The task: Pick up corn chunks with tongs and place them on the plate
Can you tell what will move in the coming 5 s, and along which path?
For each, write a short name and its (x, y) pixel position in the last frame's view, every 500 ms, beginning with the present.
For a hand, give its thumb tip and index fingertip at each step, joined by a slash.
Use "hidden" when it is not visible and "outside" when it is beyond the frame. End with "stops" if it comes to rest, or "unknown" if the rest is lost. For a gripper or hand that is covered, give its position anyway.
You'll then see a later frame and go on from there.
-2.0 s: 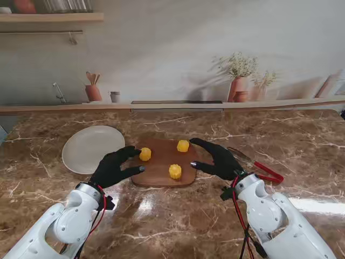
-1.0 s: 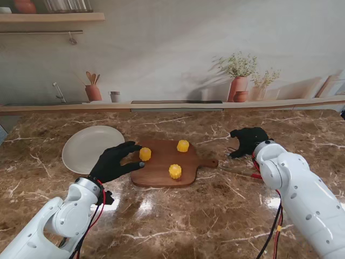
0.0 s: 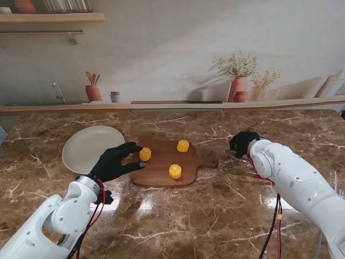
red-handled metal tongs: (253, 166) (239, 156) (202, 139) (184, 139) (182, 140) (181, 143) (183, 145) (183, 145) (183, 145) stops
left black-gloved robot hand: (144, 165)/(142, 148) (147, 166)/(145, 146) (158, 170)/(155, 139) (175, 171)/(170, 130) (181, 166)/(178, 129) (178, 165)/(178, 134) (176, 168)/(177, 141) stops
right black-gloved robot hand: (237, 156)/(232, 148) (228, 144)/(226, 136) (204, 120)/(206, 113) (189, 119)/(192, 112) (188, 121)/(191, 114) (193, 127)/(195, 120) (194, 131)/(196, 124) (193, 131)/(195, 124) (193, 131)/(195, 123) (193, 132)/(195, 124) (193, 135)/(195, 127)

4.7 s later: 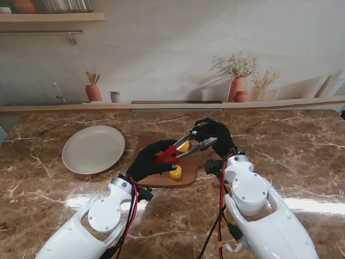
red-handled metal tongs: (185, 145) (185, 149) (182, 150) (177, 150) (164, 159) (154, 166) (152, 168) (144, 160) (120, 149) (91, 145) (104, 144)
yellow corn chunk: (175, 172) (175, 172) (175, 172) (175, 172) (175, 172) (175, 172) (175, 169) (164, 157) (138, 143) (108, 144) (97, 157)
left black-gloved robot hand: (176, 167)/(177, 142) (175, 169)/(177, 144) (172, 169)/(175, 145) (166, 167)/(169, 145) (154, 173)/(157, 152) (146, 178)/(150, 158) (146, 180)/(151, 162) (139, 171)/(141, 154) (115, 160)/(115, 144) (87, 157)/(84, 142) (100, 157)/(97, 141)
right black-gloved robot hand: (192, 132)/(195, 125) (194, 136)/(196, 129) (195, 138)/(197, 129) (201, 137)/(202, 127) (206, 142)/(208, 133) (209, 146)/(211, 137) (209, 146)/(211, 138) stops

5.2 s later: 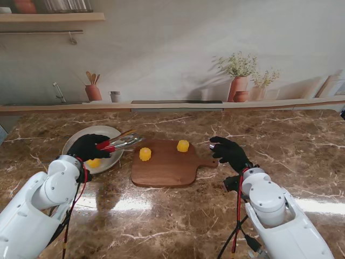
red-handled metal tongs: (114, 143) (152, 142) (161, 144) (167, 145) (165, 143) (145, 136) (91, 135) (75, 146) (89, 143) (124, 144) (129, 148)
yellow corn chunk: (183, 146) (183, 146) (183, 146) (183, 146) (181, 143) (163, 134) (106, 131) (89, 144) (87, 152) hidden (86, 151)
left black-gloved robot hand: (111, 155)/(109, 139) (144, 153)/(144, 137) (155, 154)/(155, 138) (161, 155)/(160, 139) (161, 152)/(160, 137) (143, 145)/(141, 131) (88, 145)/(83, 131) (73, 158)/(68, 143) (86, 155)/(81, 140) (118, 154)/(118, 139) (122, 159)/(123, 142)

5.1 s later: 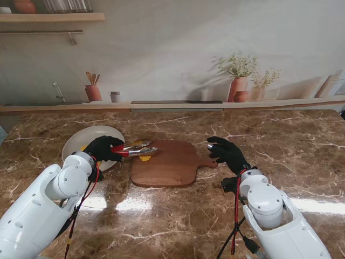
red-handled metal tongs: (129, 149) (129, 154) (127, 152) (110, 141) (93, 136) (91, 138) (111, 142) (136, 172) (149, 197) (150, 210) (148, 215)
yellow corn chunk: (145, 154) (145, 154) (145, 152) (128, 138) (111, 132) (106, 136) stops
left black-gloved robot hand: (123, 159)/(123, 143) (122, 163)/(123, 147) (121, 160)/(122, 146) (105, 151)/(105, 136) (90, 146)/(87, 131) (88, 149)/(84, 133) (106, 154)/(106, 136) (127, 182)/(132, 163) (137, 205)/(146, 186) (136, 217)/(147, 199) (132, 220)/(146, 199)

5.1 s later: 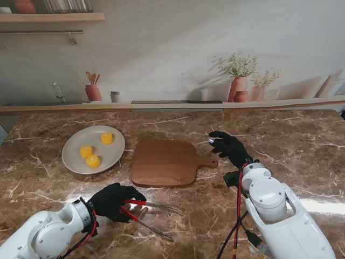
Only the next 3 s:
left black-gloved robot hand: (131, 221)/(146, 200) (131, 222)/(144, 197) (140, 200)/(146, 175) (149, 171)/(149, 150) (151, 152)/(150, 138) stops
right black-gloved robot hand: (210, 141)/(209, 134) (209, 141)/(209, 134) (208, 142)/(207, 134) (204, 146)/(204, 134) (198, 153)/(200, 132) (194, 157)/(197, 129) (194, 159)/(195, 132)

